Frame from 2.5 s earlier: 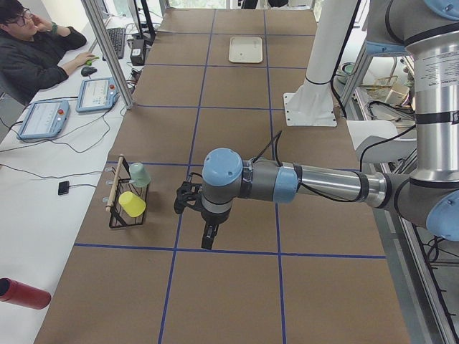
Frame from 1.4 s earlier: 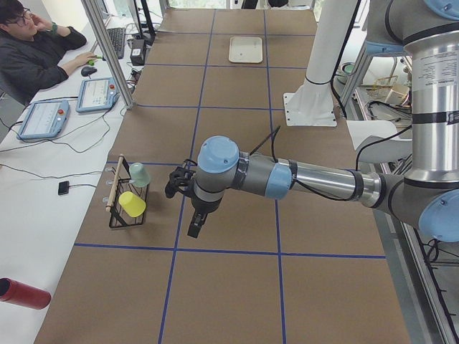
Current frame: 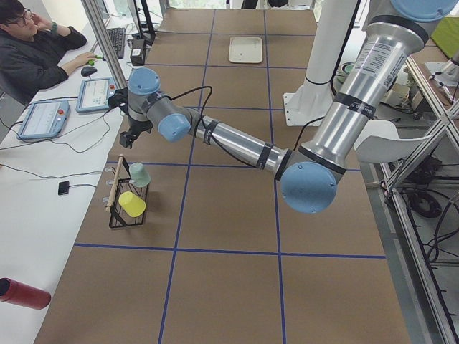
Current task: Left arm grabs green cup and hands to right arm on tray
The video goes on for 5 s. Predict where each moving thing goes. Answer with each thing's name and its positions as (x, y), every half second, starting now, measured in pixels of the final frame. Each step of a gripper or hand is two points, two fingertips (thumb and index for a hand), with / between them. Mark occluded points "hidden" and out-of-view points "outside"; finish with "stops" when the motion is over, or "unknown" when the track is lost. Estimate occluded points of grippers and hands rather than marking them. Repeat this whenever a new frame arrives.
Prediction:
hand in image on the left: (34, 21)/(30, 14) (47, 33)/(47, 29) (59, 44)/(63, 43) (72, 55)/(80, 57) (73, 55)/(82, 58) stops
hand in image on the right: (90, 52)/(98, 56) (84, 53)/(90, 57) (78, 53)/(82, 58) (72, 53)/(75, 59) (72, 53)/(71, 58) (71, 52)/(67, 57) (72, 52)/(68, 58) (72, 52)/(71, 58) stops
robot's left gripper: (130, 146)/(148, 133) (126, 151)/(142, 138) (118, 165)/(134, 152) (123, 171)/(137, 157) (127, 174)/(141, 161) (131, 175)/(145, 161) stops

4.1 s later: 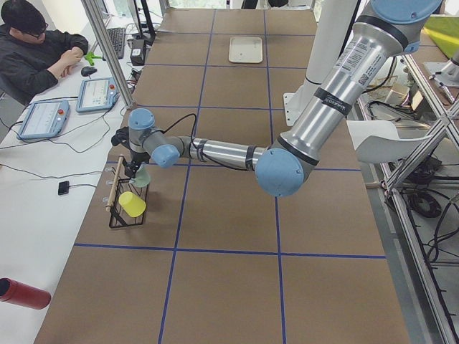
pale green cup: (140, 175) (140, 175) (139, 175) (138, 173) (135, 167) (138, 155) (141, 144) (154, 111) (167, 78) hidden hidden
robot's left gripper: (133, 176)/(146, 163) (133, 177)/(145, 163) (133, 176)/(144, 164) (132, 176)/(141, 166) (128, 168)/(137, 158) (129, 162)/(138, 150) (135, 146)/(143, 133) (146, 112)/(150, 97) (166, 85)/(167, 69) (189, 66)/(189, 51) (207, 51)/(206, 35)
robot's right gripper: (228, 4)/outside (228, 4)/outside (228, 4)/outside (228, 5)/outside (228, 5)/outside (228, 5)/outside (227, 4)/outside (221, 1)/outside outside outside outside

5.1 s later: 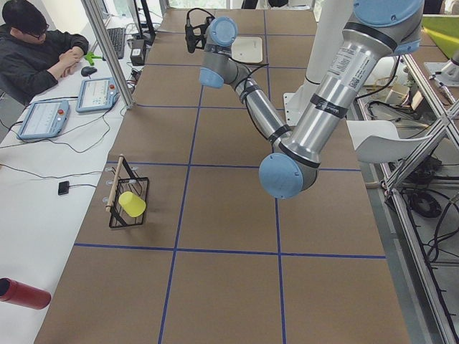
robot's left gripper: (210, 49)/(208, 33) (226, 34)/(223, 18) (232, 25)/(228, 9) (234, 25)/(230, 10) (234, 26)/(230, 10) (235, 26)/(230, 10) (236, 27)/(232, 11) (238, 26)/(234, 10) (241, 26)/(236, 10) stops
robot's right gripper: outside outside outside outside/(230, 4) outside/(234, 14) outside/(238, 19) outside/(238, 16) outside/(238, 16) outside/(238, 15) outside/(237, 14) (239, 1)/(238, 12)

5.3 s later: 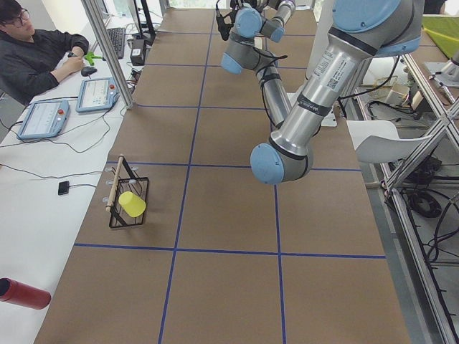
pale green cup: hidden hidden hidden (223, 27) (211, 29) (211, 27) (211, 24) (213, 22) (222, 23) (232, 23) (236, 32)
hand in image on the left: (75, 57)/(83, 59) (68, 59)/(73, 62) (61, 62)/(63, 66) (50, 53)/(49, 56) (33, 19)/(28, 16) stops
robot's left gripper: (244, 24)/(240, 8) (244, 25)/(242, 1) (242, 29)/(241, 5) (236, 39)/(237, 15) (225, 54)/(228, 32) (211, 79)/(216, 59) (194, 121)/(204, 105) (193, 167)/(206, 151) (201, 216)/(210, 196) (209, 234)/(216, 212) (216, 236)/(222, 214)
robot's right gripper: (239, 2)/(238, 12) (238, 7)/(238, 8) (237, 7)/(237, 8) (223, 16)/(223, 17) (207, 26)/(207, 26) (198, 27)/(199, 27) (202, 22)/(202, 22) (213, 23)/(213, 23) (224, 19)/(224, 19) (233, 23)/(233, 22) (236, 33)/(236, 33)

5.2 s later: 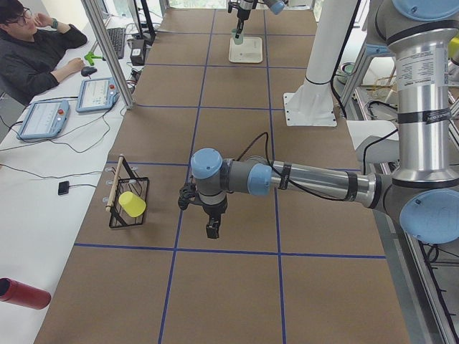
pale green cup: (237, 37) (241, 40) (244, 44) stops
robot's left gripper: (216, 236)/(222, 213) (216, 235)/(222, 212) (216, 235)/(222, 212) (216, 235)/(222, 212) (216, 235)/(222, 212) (215, 234)/(221, 212) (216, 236)/(222, 213) (220, 249)/(225, 223) (220, 251)/(224, 225) (221, 252)/(226, 226) (225, 254)/(229, 227)
robot's right gripper: (237, 38)/(237, 38) (242, 46)/(242, 45) (244, 49)/(244, 49) (244, 51)/(245, 48) (241, 46)/(242, 38) (234, 34)/(233, 27) (226, 20)/(225, 13) (230, 9)/(228, 2) stops

